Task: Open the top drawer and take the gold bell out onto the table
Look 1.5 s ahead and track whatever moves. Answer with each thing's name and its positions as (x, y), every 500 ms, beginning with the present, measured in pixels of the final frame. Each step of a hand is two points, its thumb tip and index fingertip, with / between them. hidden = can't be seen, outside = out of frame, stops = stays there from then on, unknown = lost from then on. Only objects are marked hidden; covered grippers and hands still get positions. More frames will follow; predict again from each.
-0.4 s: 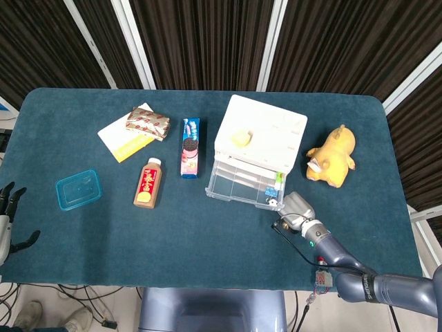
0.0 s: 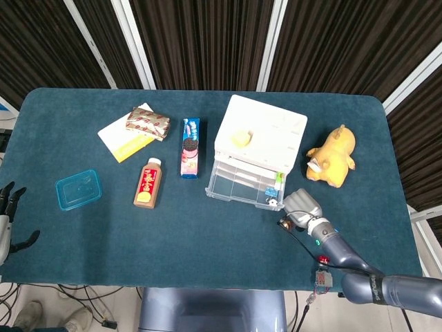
right robot hand: (294, 225)/(286, 210) (319, 217)/(309, 189) (347, 216)/(340, 174) (366, 243)/(369, 199)

